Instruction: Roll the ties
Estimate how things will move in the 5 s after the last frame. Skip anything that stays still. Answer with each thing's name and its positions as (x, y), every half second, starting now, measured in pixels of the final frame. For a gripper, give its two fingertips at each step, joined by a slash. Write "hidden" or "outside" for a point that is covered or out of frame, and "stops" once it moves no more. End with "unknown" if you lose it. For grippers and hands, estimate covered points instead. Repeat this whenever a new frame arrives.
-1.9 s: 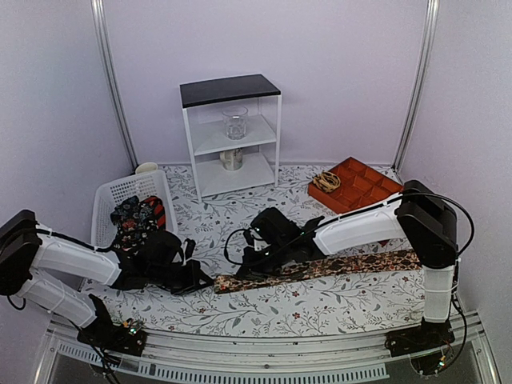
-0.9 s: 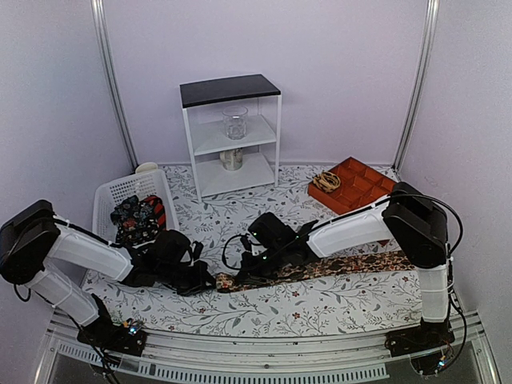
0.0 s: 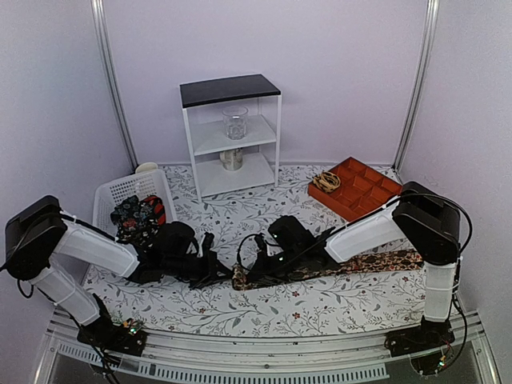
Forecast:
robot's left gripper: (233, 276)/(233, 276) (231, 279)/(231, 279) (230, 279)/(231, 279) (233, 275)/(233, 275) (236, 274)/(236, 274) (247, 272)/(248, 272) (254, 271)/(255, 271) (265, 274)/(265, 274) (253, 259)/(257, 258) (235, 275)/(243, 286) (239, 269)/(247, 289)
robot's right gripper: (247, 279)/(248, 279) (249, 278)/(250, 279) (254, 277)/(256, 277) (242, 273)/(244, 273) (241, 274)/(242, 275) (251, 278)/(253, 278) (268, 276)/(271, 277) (266, 267)/(274, 270) (263, 274)/(267, 275) stops

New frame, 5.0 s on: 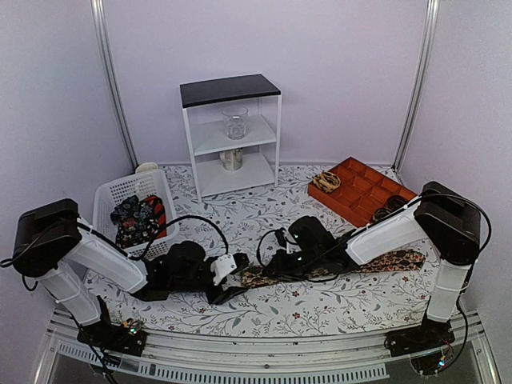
robot's left gripper: (239, 270)/(246, 290) (240, 267)/(246, 287) (246, 277)/(248, 288) (236, 264)/(241, 280) (241, 266)/(241, 267) (247, 275)/(248, 275) (247, 276)/(248, 277) (248, 276)/(248, 276) (236, 261)/(236, 261) (230, 279)/(230, 279) (236, 279)/(236, 279)

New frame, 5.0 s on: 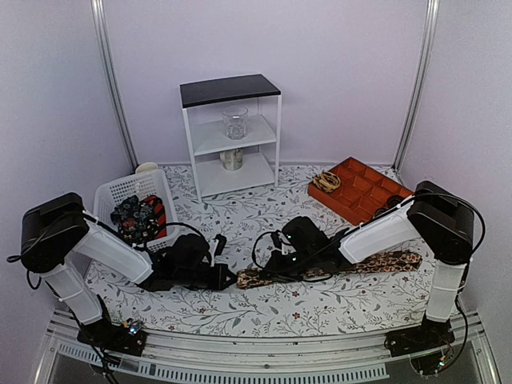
brown floral tie: (328, 267) (330, 267) (333, 266) (330, 266) (332, 266) (336, 266) (337, 266) (340, 265) (343, 265) (345, 265) (347, 265)
robot's left gripper: (236, 280)/(237, 280) (242, 278)/(243, 278) (246, 272)/(246, 272) (237, 286)/(237, 286) (248, 285)/(248, 285) (252, 281)/(252, 281) (252, 279)/(253, 279) (258, 274)/(258, 274) (263, 270)/(263, 270) (272, 270)/(272, 270) (283, 272)/(283, 272)
robot's right gripper: (261, 276)/(263, 277) (262, 276)/(265, 277) (263, 276)/(266, 277) (263, 276)/(266, 277) (263, 275)/(268, 276) (269, 274)/(273, 275) (271, 275)/(273, 275) (275, 274)/(275, 274) (281, 273)/(282, 273) (296, 263)/(301, 265) (293, 262)/(302, 266)

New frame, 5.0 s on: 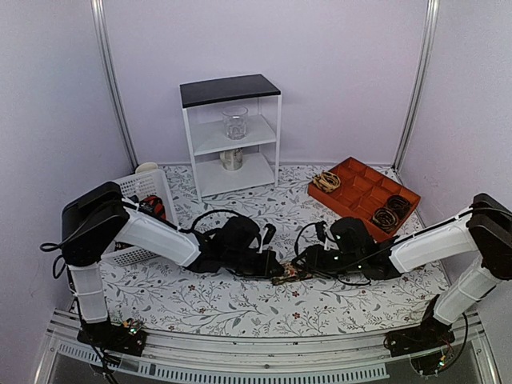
brown floral tie: (347, 265) (343, 265) (334, 265) (327, 266) (328, 266) (329, 266) (331, 266) (334, 266) (336, 266) stops
robot's left gripper: (283, 272)/(283, 272) (274, 273)/(274, 273) (236, 270)/(236, 270) (238, 276)/(238, 276) (245, 273)/(245, 273) (249, 273)/(249, 273) (255, 268)/(255, 268) (260, 264)/(260, 264) (267, 261)/(267, 261) (276, 256)/(276, 256) (288, 252)/(288, 252)
robot's right gripper: (293, 262)/(302, 266) (287, 271)/(291, 272) (265, 269)/(270, 271) (268, 270)/(273, 272) (270, 266)/(275, 268) (273, 268)/(277, 270) (274, 267)/(280, 269) (279, 268)/(282, 269) (284, 265)/(286, 266) (286, 266)/(290, 268) (297, 260)/(304, 263)

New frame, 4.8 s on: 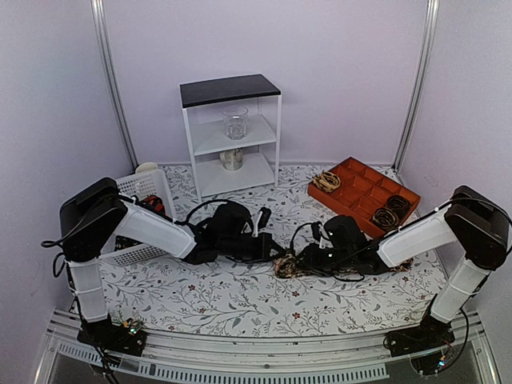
brown floral tie: (339, 266) (340, 266) (340, 266) (339, 266) (338, 266) (338, 266) (338, 266) (336, 266) (328, 266) (321, 267) (321, 267)
robot's left gripper: (284, 253)/(284, 253) (293, 258)/(293, 258) (295, 257)/(295, 257) (270, 252)/(279, 254) (271, 251)/(282, 270) (274, 256)/(279, 281) (278, 261)/(279, 277) (275, 260)/(276, 279) (249, 250)/(257, 265) (249, 257)/(249, 257) (249, 278)/(249, 278)
robot's right gripper: (292, 262)/(298, 264) (302, 248)/(312, 253) (296, 258)/(303, 261) (295, 264)/(300, 266) (295, 263)/(299, 265) (295, 264)/(299, 266) (292, 262)/(297, 264) (291, 264)/(295, 266) (277, 265)/(281, 267) (271, 269)/(275, 271) (272, 269)/(276, 270)

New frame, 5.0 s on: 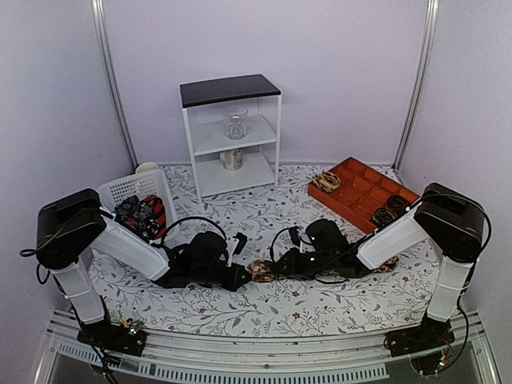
brown floral tie: (321, 267) (322, 267) (322, 267) (325, 267) (327, 267) (329, 267) (333, 267) (335, 267) (332, 267) (324, 268) (324, 268)
robot's left gripper: (251, 278)/(251, 278) (256, 275)/(256, 275) (253, 275)/(253, 275) (259, 273)/(259, 273) (262, 270)/(262, 270) (266, 265)/(267, 266) (279, 263)/(279, 263) (290, 265)/(290, 265) (277, 258)/(278, 258) (252, 274)/(252, 274) (263, 267)/(264, 267)
robot's right gripper: (272, 269)/(276, 270) (276, 269)/(280, 270) (276, 269)/(280, 270) (278, 268)/(282, 270) (283, 268)/(285, 269) (288, 266)/(291, 267) (301, 254)/(309, 257) (298, 256)/(308, 259) (296, 264)/(300, 266) (285, 266)/(289, 267) (287, 265)/(291, 266)

